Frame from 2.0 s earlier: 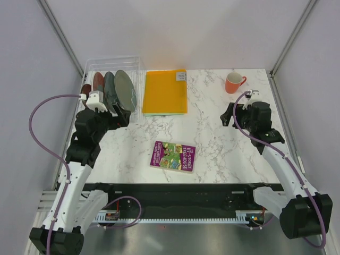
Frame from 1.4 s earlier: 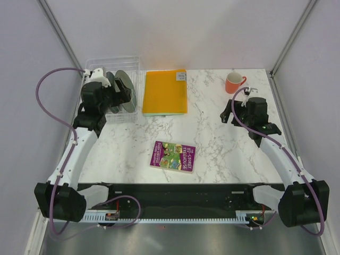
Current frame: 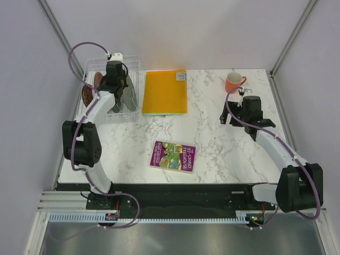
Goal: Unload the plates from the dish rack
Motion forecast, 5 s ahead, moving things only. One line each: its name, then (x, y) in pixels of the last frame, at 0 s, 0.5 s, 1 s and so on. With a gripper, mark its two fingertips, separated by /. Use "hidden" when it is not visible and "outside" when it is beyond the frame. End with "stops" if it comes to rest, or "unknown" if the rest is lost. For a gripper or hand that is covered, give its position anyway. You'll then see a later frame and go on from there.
grey-green plate: (127, 91) (127, 83) (136, 87) (161, 111) (172, 117) (182, 121) (196, 120) (218, 117) (217, 120) (217, 123) (217, 123)
robot's left gripper: (120, 80)/(120, 80) (120, 67)/(120, 67) (124, 77)/(124, 77) (150, 108)/(150, 108) (158, 108)/(158, 108) (162, 109)/(162, 109) (149, 108)/(160, 105) (120, 107)/(137, 104) (113, 111)/(131, 107) (108, 113)/(127, 108) (99, 102)/(117, 96)
robot's right gripper: (221, 118)/(237, 119) (223, 116)/(240, 118) (213, 116)/(228, 117) (195, 117)/(207, 117) (188, 115)/(198, 115) (191, 114)/(191, 114) (213, 112)/(214, 112) (233, 113)/(233, 113) (231, 118)/(231, 118) (229, 120)/(236, 126) (242, 118)/(255, 126)

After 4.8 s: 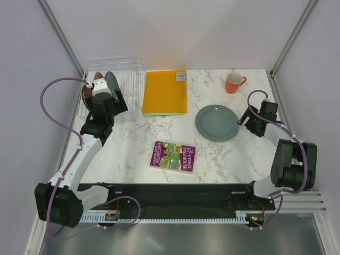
dark blue glazed plate: (112, 92) (112, 92) hidden hidden hidden (141, 90) (165, 117) (172, 119) (180, 118) (207, 118) (216, 118)
robot's left gripper: (102, 106)/(120, 100) (102, 93)/(119, 88) (103, 88)/(108, 87) (109, 87)/(109, 87) (106, 75)/(107, 75) (121, 83)/(121, 83) (153, 119)/(153, 119) (158, 116)/(159, 116) (153, 116)/(159, 114) (120, 118)/(133, 116) (116, 122)/(130, 120)
robot's right gripper: (238, 122)/(251, 130) (243, 114)/(257, 123) (240, 120)/(254, 128) (239, 122)/(253, 130) (238, 122)/(252, 129) (224, 118)/(236, 122) (199, 116)/(209, 117) (184, 120)/(188, 120) (193, 118)/(193, 118) (228, 118)/(229, 118) (229, 119)/(230, 119)

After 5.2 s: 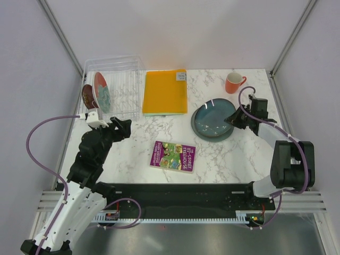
red plate with teal flower: (101, 92) (101, 92) (101, 92) (101, 92) (101, 92) hidden hidden hidden hidden hidden (139, 81)
robot's left gripper: (116, 123)/(130, 120) (117, 123)/(131, 120) (118, 124)/(132, 121) (118, 124)/(132, 121) (107, 122)/(125, 117) (87, 92)/(106, 86) (85, 89)/(100, 85) (96, 86)/(96, 86) (95, 84)/(95, 84) (94, 71)/(94, 71) (122, 74)/(122, 74)
robot's right gripper: (226, 121)/(226, 121) (218, 125)/(228, 131) (226, 130)/(239, 136) (219, 128)/(233, 132) (222, 124)/(238, 128) (226, 118)/(242, 122) (222, 120)/(238, 124) (221, 121)/(237, 125) (221, 121)/(237, 125) (220, 121)/(235, 125) (219, 112)/(235, 115)

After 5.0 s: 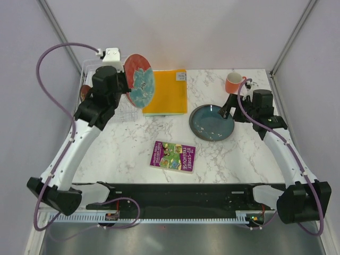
red plate with teal flower: (139, 81) (175, 119) (183, 115) (185, 117) (202, 120) (211, 120) (212, 120) (214, 122) stops
robot's left gripper: (124, 77)/(124, 77) (158, 116)/(158, 116) (164, 109)/(164, 109) (163, 111)/(165, 110) (142, 111)/(153, 108) (124, 113)/(138, 111) (125, 117)/(139, 114) (125, 117)/(139, 114) (115, 111)/(132, 107) (87, 95)/(107, 88) (70, 92)/(88, 84)
robot's right gripper: (219, 111)/(234, 114) (203, 111)/(214, 112) (198, 114)/(206, 115) (200, 114)/(200, 114) (221, 118)/(221, 118) (227, 118)/(227, 118) (226, 118)/(227, 119) (223, 119)/(233, 125) (230, 122)/(243, 128) (231, 116)/(246, 122) (227, 119)/(241, 124)

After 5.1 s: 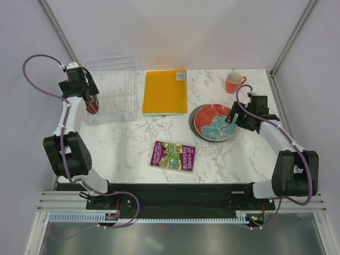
small dark red floral plate: (89, 99) (89, 99) (89, 99) (90, 99) (91, 99) (90, 97) (84, 81) (103, 76) (152, 103) (175, 116) (186, 118)
robot's left gripper: (75, 98)/(91, 91) (80, 105)/(95, 98) (82, 105)/(91, 101) (78, 104)/(87, 100) (83, 100)/(83, 100) (83, 98)/(83, 98) (75, 83)/(75, 83) (89, 80)/(89, 80) (144, 107)/(144, 107) (163, 119)/(163, 119) (168, 122)/(168, 122)
robot's right gripper: (226, 120)/(240, 125) (224, 121)/(238, 126) (223, 123)/(236, 127) (221, 124)/(235, 129) (220, 125)/(233, 130) (220, 125)/(233, 130) (220, 125)/(233, 130) (228, 111)/(244, 115) (210, 116)/(224, 118) (193, 116)/(205, 116) (192, 118)/(192, 118)

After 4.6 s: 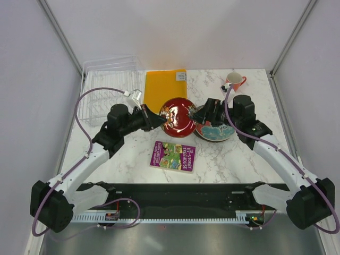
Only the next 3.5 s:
small dark red floral plate: (178, 117) (188, 118) (204, 117) (219, 117) (216, 121) (215, 123) stops
robot's left gripper: (166, 119)/(166, 119) (167, 122)/(170, 122) (141, 124)/(155, 123) (134, 130)/(150, 130) (134, 133)/(149, 132) (131, 133)/(147, 132) (117, 128)/(135, 124) (104, 127)/(124, 123)
robot's right gripper: (191, 117)/(202, 117) (192, 118)/(192, 118) (217, 115)/(217, 115) (229, 119)/(229, 119) (223, 123)/(230, 126) (222, 121)/(238, 126) (229, 112)/(248, 114) (225, 115)/(245, 114)

